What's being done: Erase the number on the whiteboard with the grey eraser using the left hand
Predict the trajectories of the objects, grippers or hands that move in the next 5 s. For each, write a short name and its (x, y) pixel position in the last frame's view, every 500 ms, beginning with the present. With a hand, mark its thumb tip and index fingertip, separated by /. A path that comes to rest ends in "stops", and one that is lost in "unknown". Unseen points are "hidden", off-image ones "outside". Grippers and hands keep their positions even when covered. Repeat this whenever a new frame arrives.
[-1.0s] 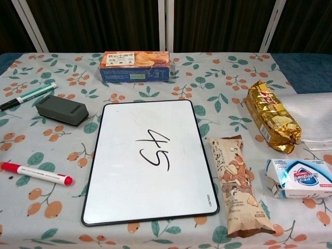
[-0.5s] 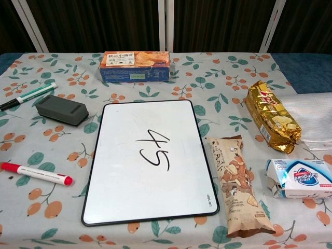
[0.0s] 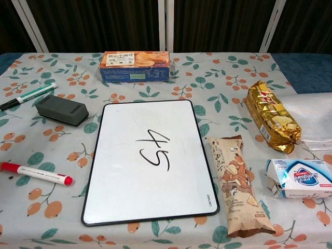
grey eraser: (62, 110) (62, 110) (62, 110) (62, 110) (62, 110) (63, 109) (65, 109) (68, 108) (80, 117) (103, 151) (125, 155)
left robot hand: outside (16, 113)/(53, 68) (40, 120)/(75, 84) (55, 121)/(83, 94) (57, 120)/(77, 102) (58, 118)/(76, 102) (60, 117)/(76, 102) (64, 117)/(79, 100) (76, 127)/(94, 110) (97, 164)/(119, 145) (120, 168)/(142, 149)

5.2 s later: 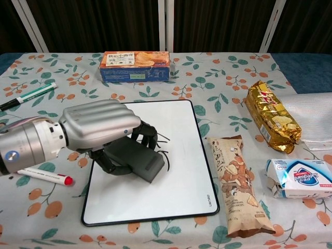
grey eraser: (134, 157) (151, 151) (156, 131) (155, 118) (159, 129) (161, 153) (146, 174) (151, 164) (158, 134) (127, 83) (64, 99)
left robot hand: (130, 170)/(151, 151) (148, 164)/(167, 145) (154, 143)/(170, 124) (154, 128)/(168, 110) (157, 140)/(173, 121) (158, 165)/(176, 145) (142, 188)/(164, 167) (148, 177)/(169, 157) (156, 145)/(172, 126) (128, 94)/(140, 73) (65, 110)/(79, 88)

